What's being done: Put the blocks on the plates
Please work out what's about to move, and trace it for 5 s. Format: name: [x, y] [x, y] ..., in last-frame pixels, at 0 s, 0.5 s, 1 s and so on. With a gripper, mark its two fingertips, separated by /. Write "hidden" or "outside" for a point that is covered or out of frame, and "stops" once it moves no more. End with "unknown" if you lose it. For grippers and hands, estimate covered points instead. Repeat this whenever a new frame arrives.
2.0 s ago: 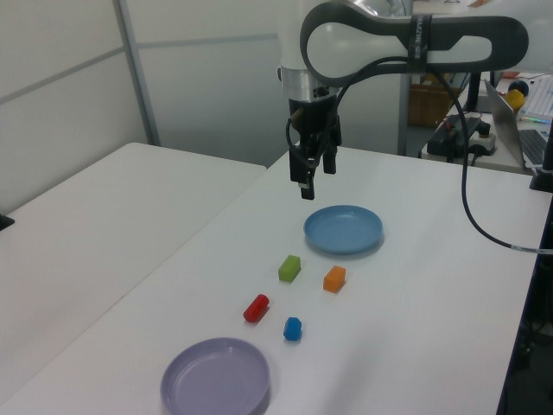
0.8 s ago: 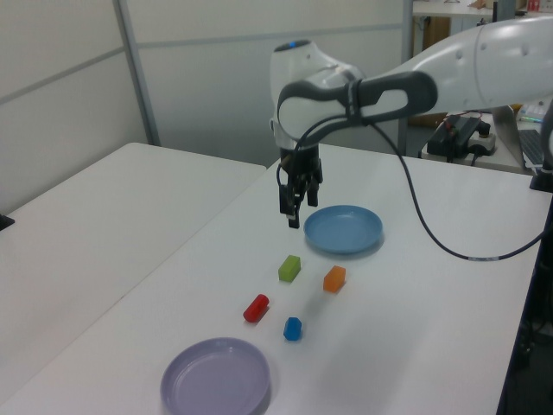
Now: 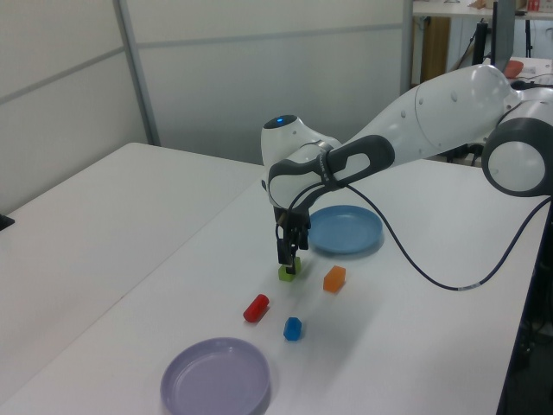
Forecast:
green rectangular block: [289, 268] [290, 269] [293, 250] [316, 222] [336, 218] [337, 232] [337, 232] [337, 232] hidden [337, 232] [337, 232]
orange block: [334, 278] [334, 278] [334, 278] [334, 278] [334, 278] [334, 278] [334, 278] [334, 278] [334, 278] [333, 265] [331, 233]
gripper: [304, 249]/[293, 272] [299, 258]/[288, 280] [296, 249]/[286, 263] [324, 217]/[312, 229] [346, 221]/[335, 233] [345, 221]/[331, 236] [347, 213]/[332, 230] [339, 253]/[325, 272] [346, 267]/[332, 284] [343, 274]/[335, 285] [338, 225]/[328, 235]

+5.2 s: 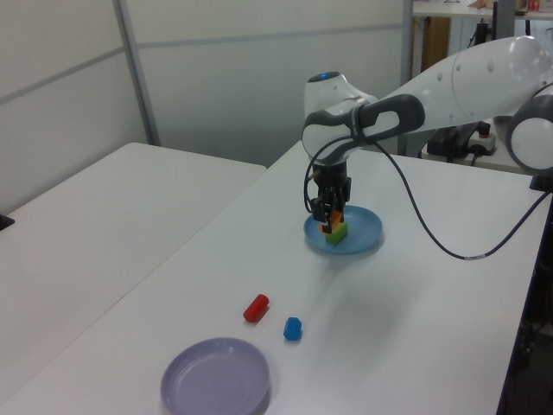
green rectangular block: [337, 232] [338, 221] [338, 220] [338, 220] [338, 220] [338, 220] [338, 220] [338, 220] [338, 220] hidden hidden
red cylinder block: [256, 308] [256, 308] [256, 308] [256, 308] [256, 308] [256, 308] [256, 308] [246, 293] [222, 329] [215, 366] [213, 376]
gripper: [339, 221]/[329, 231] [349, 223]/[338, 232] [351, 217]/[332, 233] [304, 237]/[286, 256] [268, 270]/[251, 292] [267, 289]/[251, 313] [267, 298]/[252, 322] [257, 290]/[245, 307] [225, 328]/[212, 350] [222, 362]/[209, 387] [222, 345]/[204, 381]

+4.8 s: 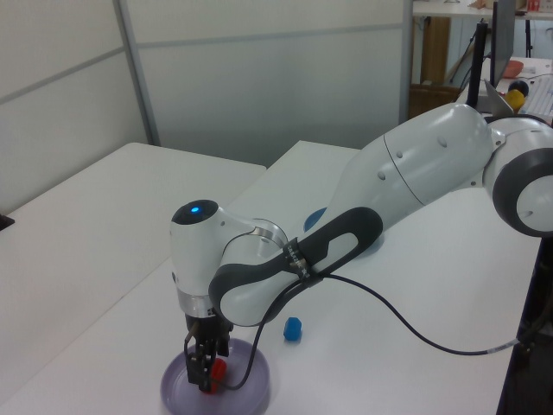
blue hexagonal block: [293, 329] [293, 329] [293, 329] [293, 329] [293, 329] [285, 317] [258, 330] [236, 377] [236, 386] stops
gripper: [222, 357]/[206, 388] [247, 305]/[229, 337] [291, 296]/[281, 326] [297, 305]/[293, 333] [298, 316]/[296, 334] [294, 314]/[293, 326] [264, 321]/[262, 336] [243, 365]/[240, 381] [243, 342]/[234, 377] [286, 246]/[266, 278] [324, 182]/[296, 208]

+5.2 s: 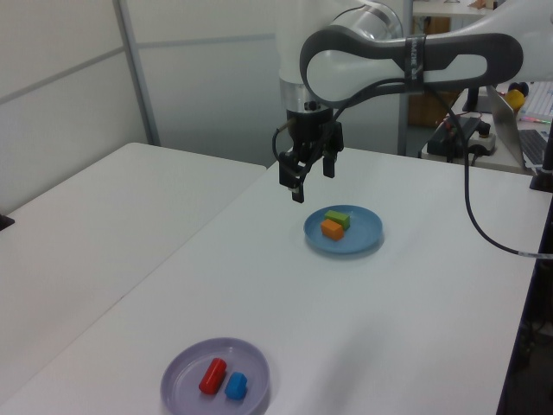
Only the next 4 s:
gripper: [328, 177]/[300, 200] [326, 173]/[301, 195] [316, 177]/[293, 200] [326, 160]/[304, 182] [324, 172]/[303, 195] stops

